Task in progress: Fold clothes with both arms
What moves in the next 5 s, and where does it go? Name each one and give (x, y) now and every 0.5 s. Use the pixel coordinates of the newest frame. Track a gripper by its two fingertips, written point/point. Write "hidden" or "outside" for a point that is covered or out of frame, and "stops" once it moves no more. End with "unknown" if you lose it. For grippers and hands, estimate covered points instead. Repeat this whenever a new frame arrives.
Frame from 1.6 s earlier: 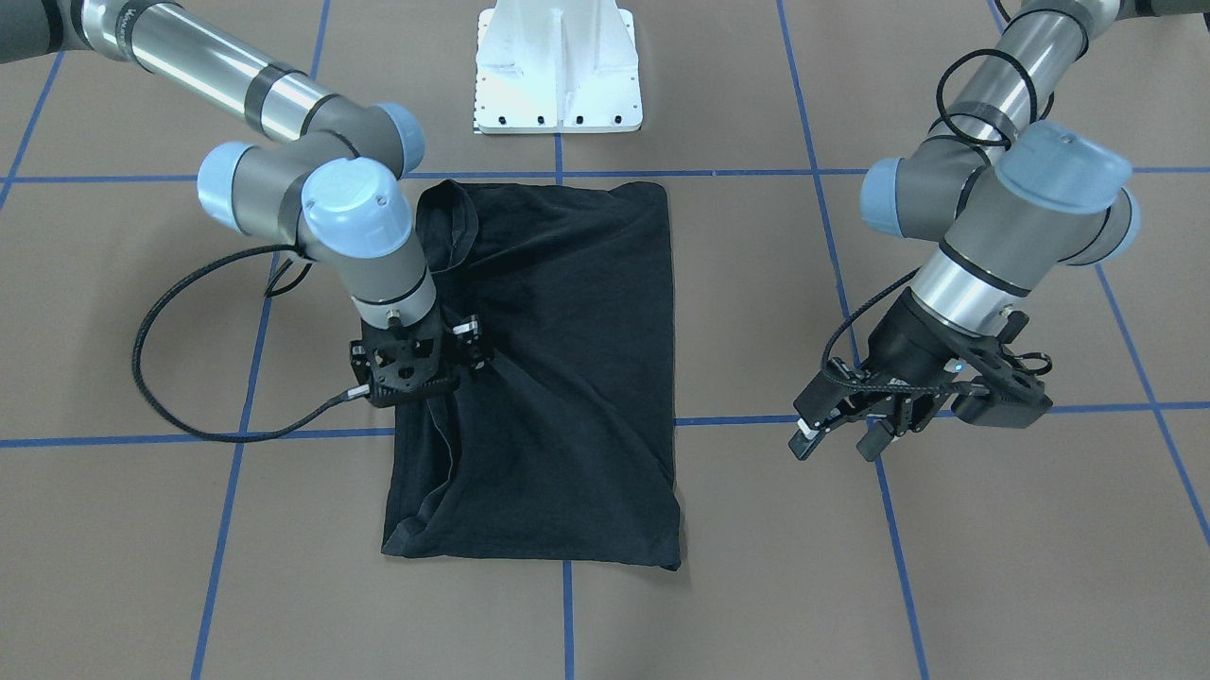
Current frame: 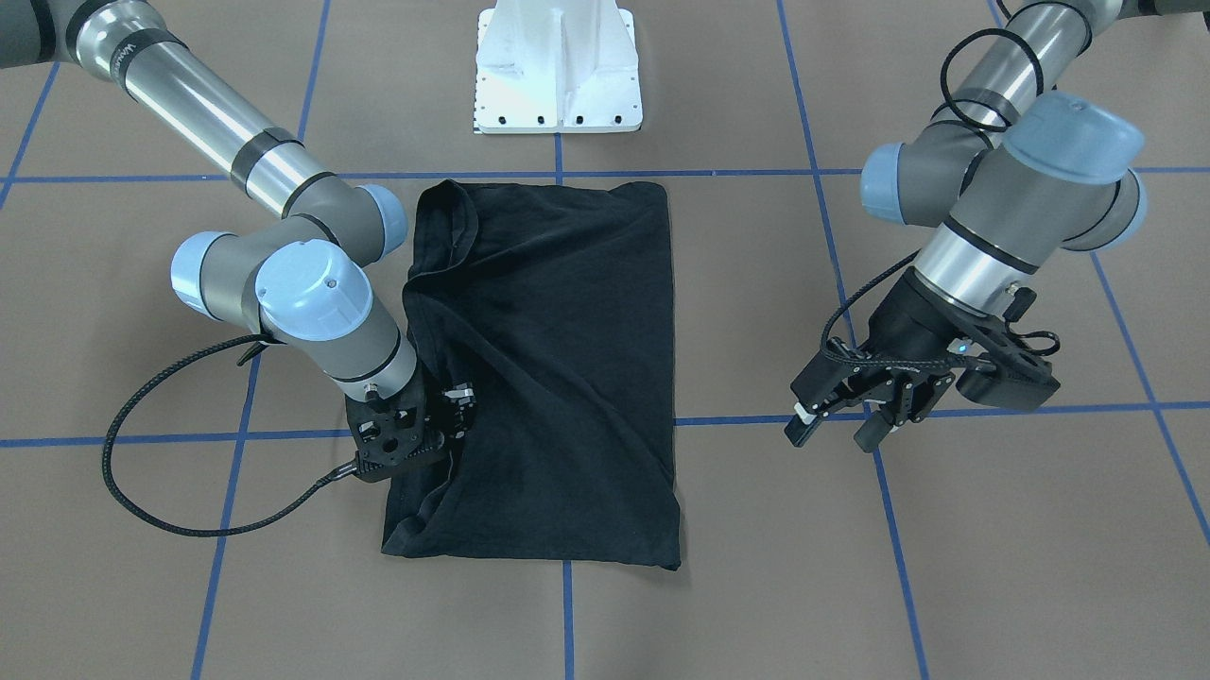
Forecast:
robot's left gripper: (859, 448)/(794, 442) (865, 450)/(800, 444) (864, 450)/(799, 444) (863, 450)/(798, 444) (864, 449)/(800, 444) (869, 445)/(806, 440) (863, 429)/(804, 425) (863, 424)/(804, 420) stops
robot's right gripper: (459, 443)/(437, 451) (448, 447)/(445, 448) (421, 447)/(421, 447) (373, 416)/(372, 416) (386, 408)/(357, 418) (437, 353)/(371, 362) (487, 261)/(429, 255) (522, 200)/(459, 189) (510, 191)/(446, 190) (494, 197)/(434, 204) (489, 201)/(431, 208)

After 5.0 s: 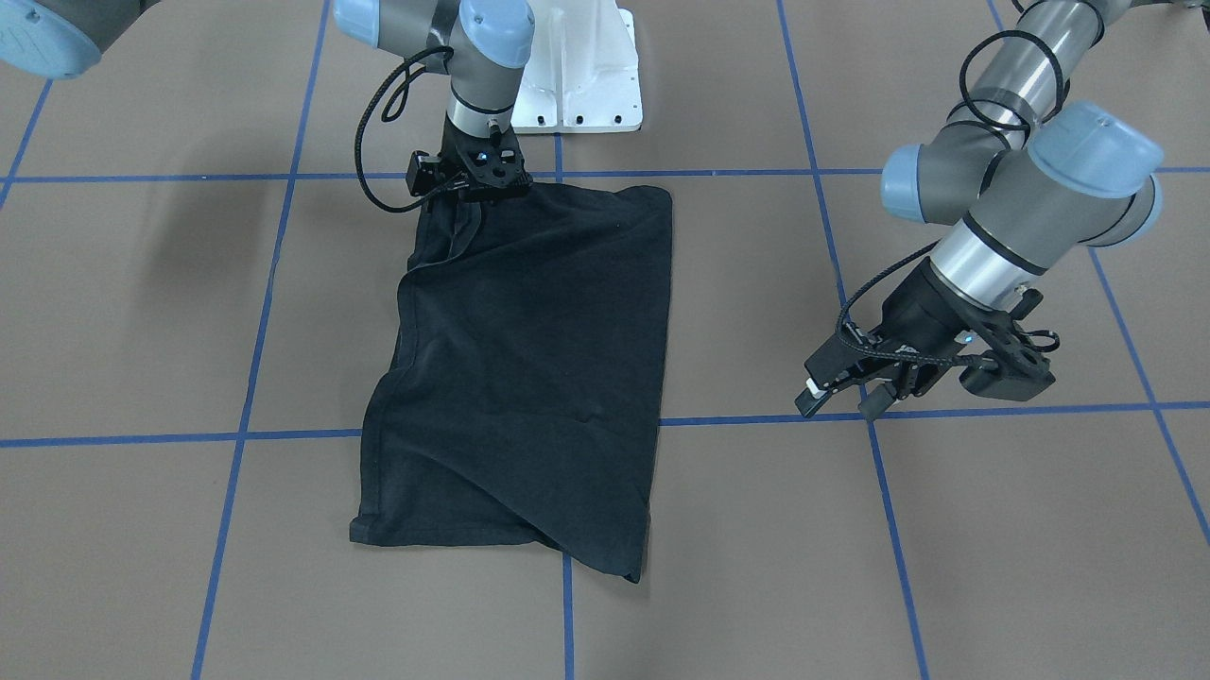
robot's left gripper: (861, 417)/(802, 412) (860, 416)/(801, 410) (856, 414)/(797, 409) (855, 415)/(796, 409) (833, 402)/(775, 395) (726, 306)/(673, 294) (681, 241)/(632, 228) (684, 228)/(635, 217) (678, 217)/(630, 207) (671, 215)/(629, 206) (647, 210)/(640, 209)
robot's right gripper: (489, 201)/(431, 208) (477, 209)/(419, 215) (450, 210)/(389, 215) (400, 198)/(337, 201) (408, 183)/(342, 190) (420, 190)/(351, 202) stops

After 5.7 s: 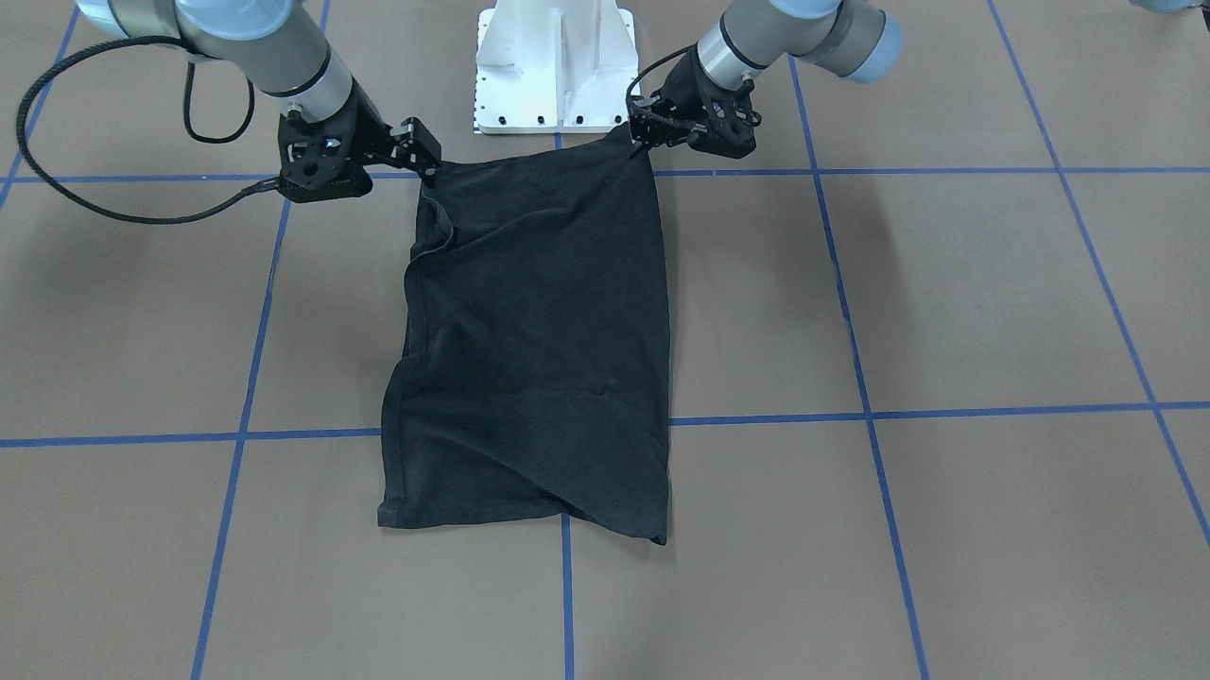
black T-shirt: (537, 348) (539, 341) (539, 340) (539, 340) (539, 340) (539, 340) (539, 340) (539, 340) (539, 338) (538, 330) (537, 323)
robot's right gripper: (442, 178)/(377, 185) (480, 171)/(421, 170) (484, 171)/(427, 166) (483, 180)/(427, 173) (483, 183)/(430, 177) (467, 184)/(452, 183) (466, 187)/(465, 187) (468, 170)/(467, 170) (460, 169)/(459, 169) (447, 145)/(447, 144) (445, 117)/(445, 117)

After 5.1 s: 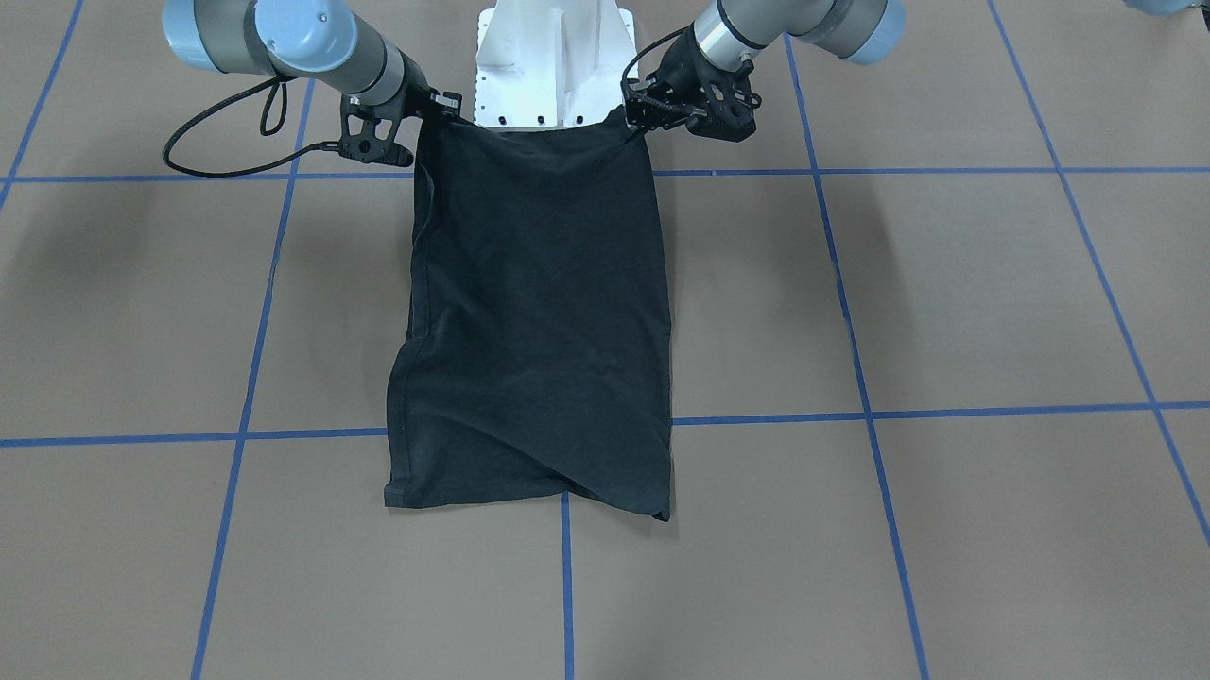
black T-shirt: (537, 321) (538, 325) (540, 346) (542, 379) (542, 401) (541, 419) (544, 433) (546, 446) (549, 456) stops
robot's left gripper: (626, 140)/(624, 140) (619, 135)/(617, 135) (604, 214)/(601, 213) (630, 292)/(628, 292) (653, 356)/(650, 356) (653, 429)/(651, 430) (664, 466)/(662, 467) (647, 497)/(644, 499) (642, 520)/(636, 524) (671, 511)/(627, 548) (697, 499)/(648, 537)
robot's right gripper: (444, 118)/(444, 118) (427, 150)/(427, 150) (432, 205)/(431, 205) (437, 282)/(437, 282) (412, 369)/(412, 368) (415, 400)/(415, 400) (403, 438)/(403, 438) (396, 446)/(396, 446) (396, 462)/(372, 443) (404, 474)/(347, 428) (477, 437)/(411, 412)

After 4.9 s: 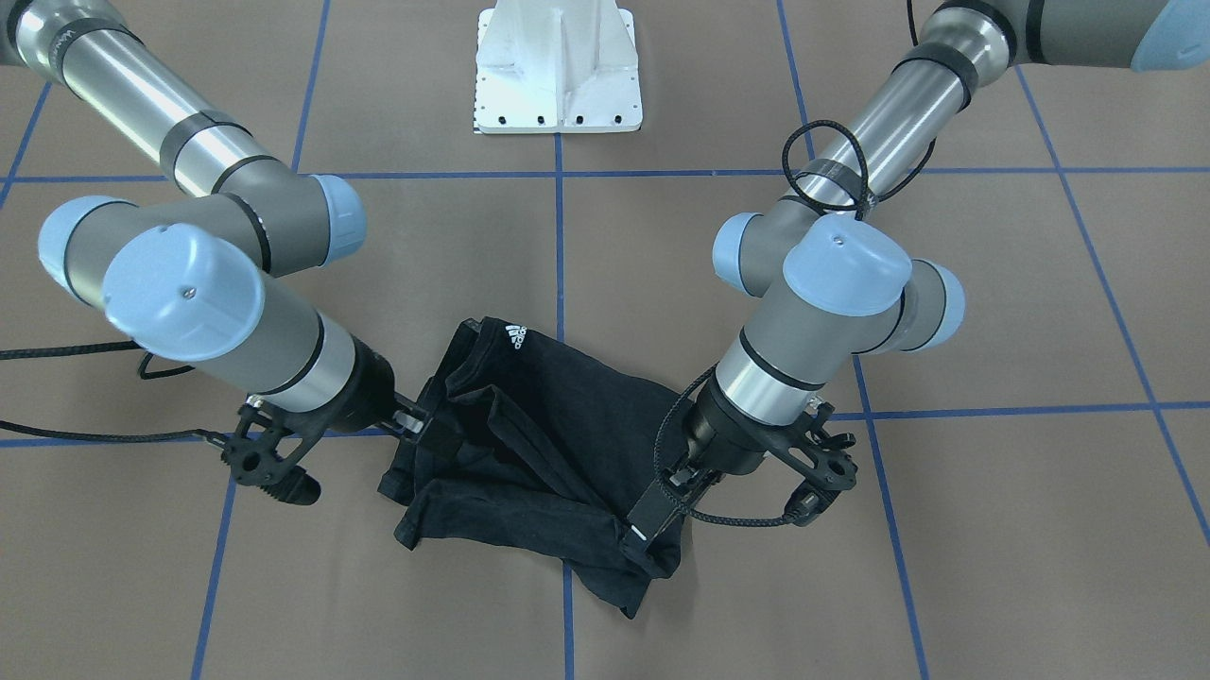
black T-shirt: (554, 459) (554, 459) (554, 459) (554, 459) (554, 459) (554, 459) (541, 465) (525, 473) (514, 478) stops
robot's left gripper: (683, 506)/(635, 546) (766, 478)/(717, 509) (837, 450)/(791, 475) (853, 451)/(808, 477) (855, 451)/(810, 476) (855, 450)/(810, 476) (853, 450)/(809, 476) (853, 450)/(809, 476) (848, 448)/(803, 473) (898, 405)/(849, 416) (1066, 364)/(1003, 360)
robot's right gripper: (451, 449)/(390, 413) (521, 414)/(448, 414) (531, 407)/(456, 424) (524, 406)/(478, 419) (483, 433)/(482, 434) (453, 454)/(452, 454) (403, 504)/(402, 504) (392, 517)/(391, 517) (389, 532)/(356, 537) (318, 540)/(230, 552) (122, 479)/(15, 499)

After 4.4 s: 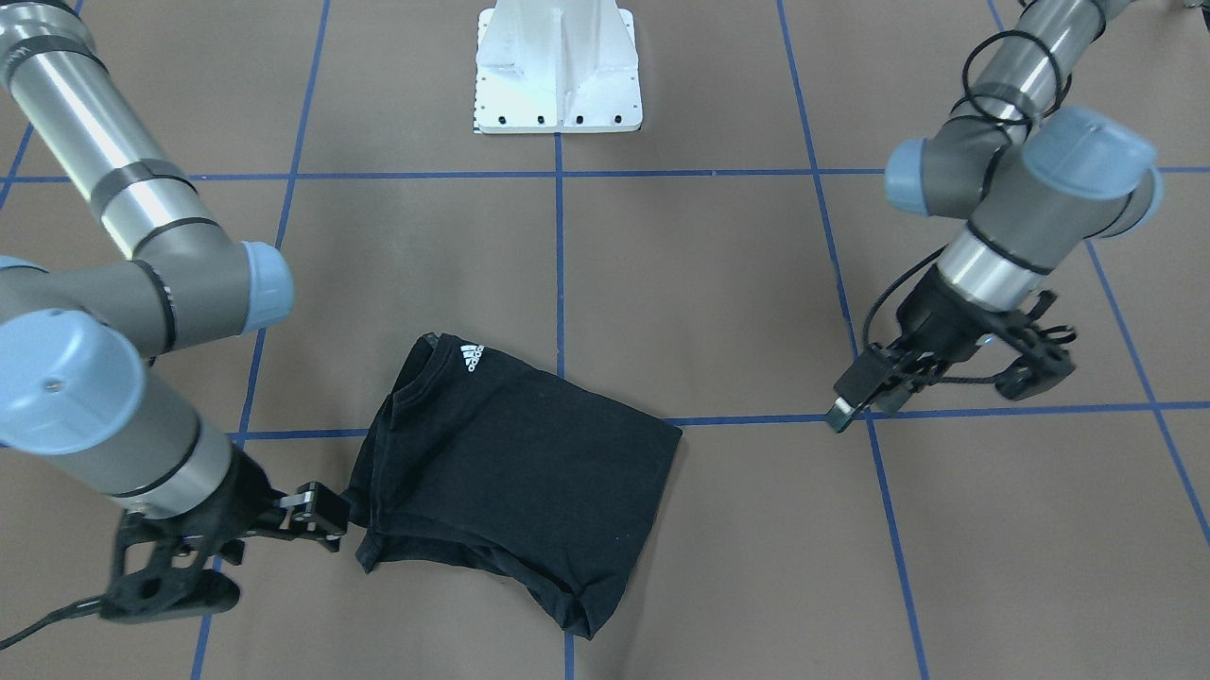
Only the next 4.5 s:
robot's left gripper: (877, 416)/(829, 431) (1040, 367)/(980, 364) (1195, 351)/(1116, 342) outside outside outside outside stops
robot's right gripper: (340, 542)/(259, 554) (156, 489)/(51, 507) outside outside outside outside outside outside outside outside

